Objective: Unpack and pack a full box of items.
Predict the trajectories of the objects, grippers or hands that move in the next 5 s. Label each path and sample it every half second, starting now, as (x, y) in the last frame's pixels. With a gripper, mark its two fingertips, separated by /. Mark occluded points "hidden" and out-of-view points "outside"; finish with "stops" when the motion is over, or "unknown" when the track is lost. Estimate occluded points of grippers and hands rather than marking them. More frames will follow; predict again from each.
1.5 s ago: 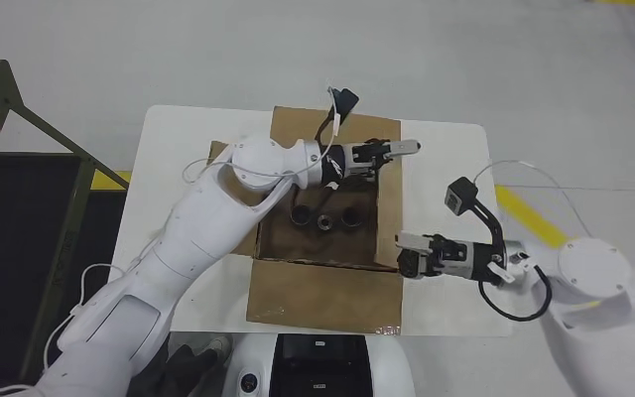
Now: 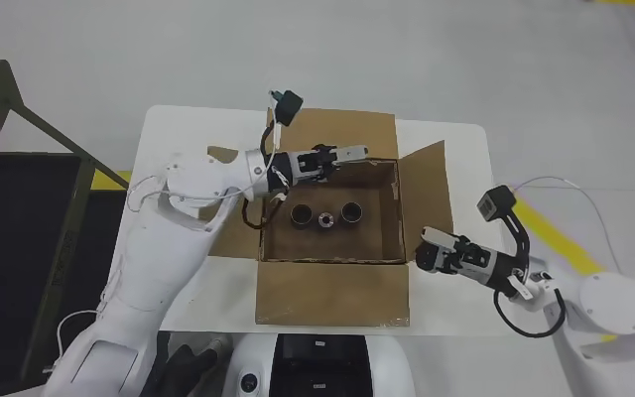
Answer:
robot's left gripper: (338, 164)/(366, 151) (278, 151)/(295, 128) (218, 154)/(234, 125) (209, 156)/(221, 125) (209, 156)/(221, 125) (209, 156)/(221, 125) (209, 156)/(221, 125) (209, 155)/(221, 124) (179, 132)/(176, 91) (161, 126)/(152, 84) (161, 126)/(152, 84)
robot's right gripper: (424, 231)/(417, 251) (441, 203)/(430, 228) (447, 187)/(437, 216) (449, 172)/(442, 203) (439, 170)/(438, 206) (425, 171)/(426, 208) (402, 178)/(408, 214) (419, 164)/(424, 200) (440, 151)/(438, 185) (412, 163)/(422, 188) (344, 186)/(385, 189)

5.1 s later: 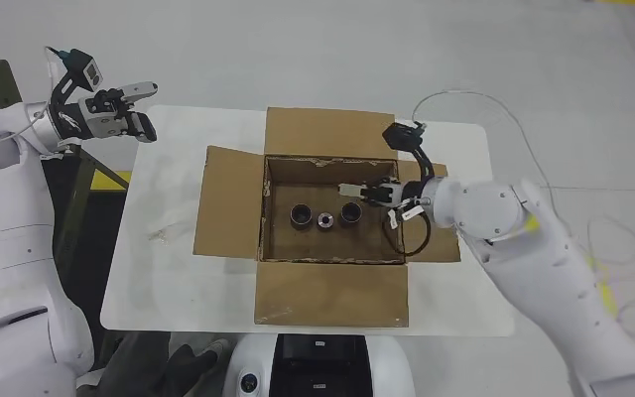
large hollow metal cylinder: (350, 214) (350, 214) (350, 214) (350, 214) (350, 214) (350, 214) (350, 213) (350, 212) (351, 209) (355, 200) (360, 194)
robot's right gripper: (338, 189)/(381, 189) (325, 200)/(376, 188) (324, 200)/(376, 189) (329, 212)/(378, 192) (327, 211)/(379, 197) (326, 209)/(371, 201) (330, 209)/(371, 204) (330, 213)/(368, 209) (336, 211)/(356, 209) (338, 201)/(360, 197) (342, 194)/(365, 190)

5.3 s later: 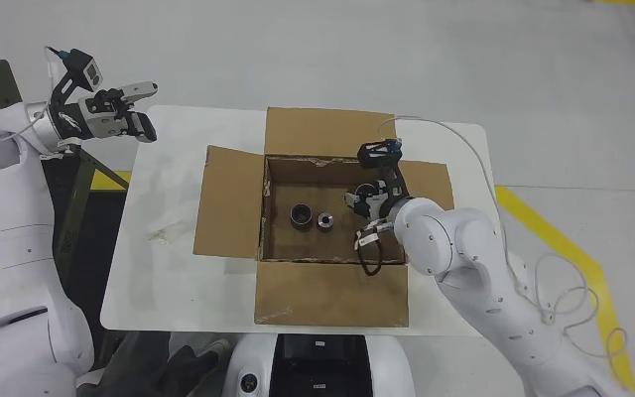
large hollow metal cylinder: (365, 196) (365, 196) (398, 199) (424, 204) (447, 209) (470, 215) (476, 222) (475, 226) stops
robot's right gripper: (347, 196)/(370, 192) (347, 196)/(370, 192) (367, 201)/(391, 197) (429, 195)/(452, 197) (480, 190)/(500, 199) (482, 202)/(500, 214) (470, 213)/(488, 224) (469, 217)/(486, 228) (460, 213)/(492, 236) (481, 195)/(520, 224) (465, 177)/(515, 195)

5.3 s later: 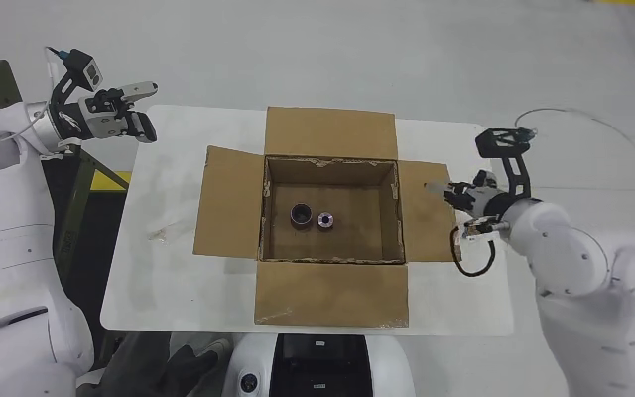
small silver metal cylinder: (325, 221) (325, 221) (325, 221) (325, 221) (325, 221) (325, 221) (325, 221) (325, 221) (326, 223) (331, 222) (345, 218)
robot's right gripper: (423, 184)/(480, 181) (361, 211)/(412, 182) (327, 220)/(366, 180) (318, 230)/(351, 190) (314, 242)/(344, 200) (311, 244)/(341, 204) (307, 244)/(337, 206) (308, 238)/(332, 209) (318, 229)/(326, 220) (322, 228)/(330, 217) (333, 219)/(344, 209)

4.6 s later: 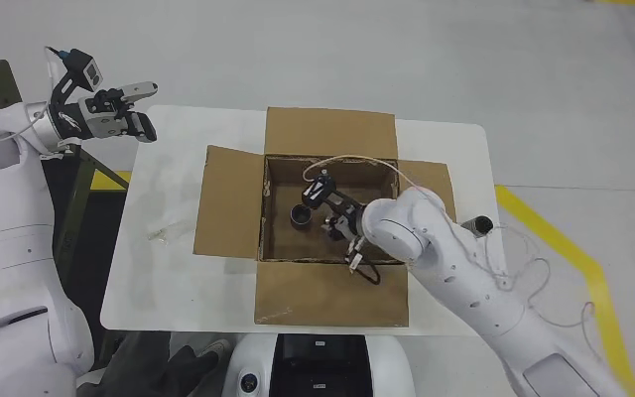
small silver metal cylinder: (332, 221) (348, 217) (370, 213) (422, 211) (460, 217) (479, 236) (485, 246) (482, 249) (480, 249) stops
robot's right gripper: (324, 226)/(333, 216) (335, 219)/(346, 209) (363, 211)/(375, 202) (419, 197)/(432, 193) (465, 212)/(478, 211) (484, 232)/(496, 234) (478, 247)/(490, 250) (477, 244)/(489, 248) (475, 244)/(487, 248) (471, 243)/(483, 247) (463, 240)/(496, 252)

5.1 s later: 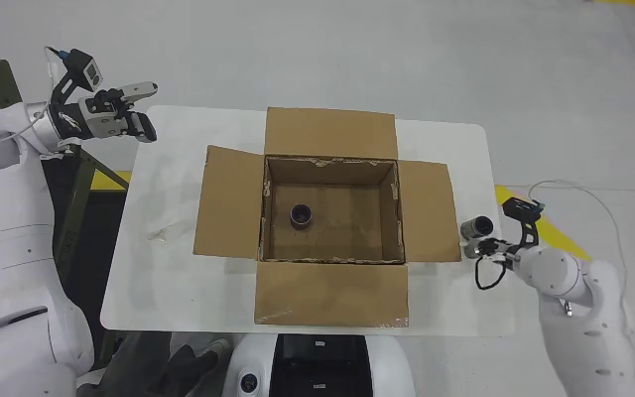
robot's right gripper: (466, 239)/(499, 250) (480, 225)/(524, 237) (458, 199)/(511, 199) (385, 199)/(436, 177) (332, 212)/(375, 173) (320, 225)/(362, 180) (320, 225)/(362, 180) (317, 232)/(347, 179) (301, 236)/(322, 181) (291, 241)/(309, 188) (291, 236)/(306, 194)

